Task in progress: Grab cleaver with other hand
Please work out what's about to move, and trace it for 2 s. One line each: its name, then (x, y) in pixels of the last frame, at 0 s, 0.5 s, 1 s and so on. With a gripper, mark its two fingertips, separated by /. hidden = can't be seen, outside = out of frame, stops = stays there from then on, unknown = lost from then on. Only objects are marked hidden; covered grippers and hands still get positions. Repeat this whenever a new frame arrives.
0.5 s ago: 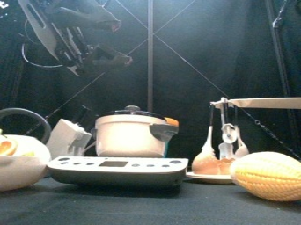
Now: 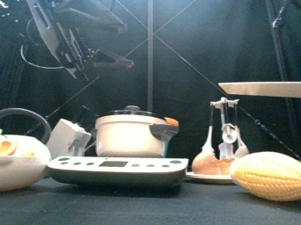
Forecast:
toy cleaver with black handle: (280, 90) (235, 62) (202, 77) (203, 73) (194, 62)
left gripper: (125, 29)/(132, 64) (145, 21)/(145, 58) (166, 31)/(159, 70) (151, 36)/(146, 74) (166, 46)/(159, 75)
right gripper: outside (296, 80)/(293, 76) (257, 85)/(255, 79) (257, 82)/(256, 77) (248, 75)/(246, 70)

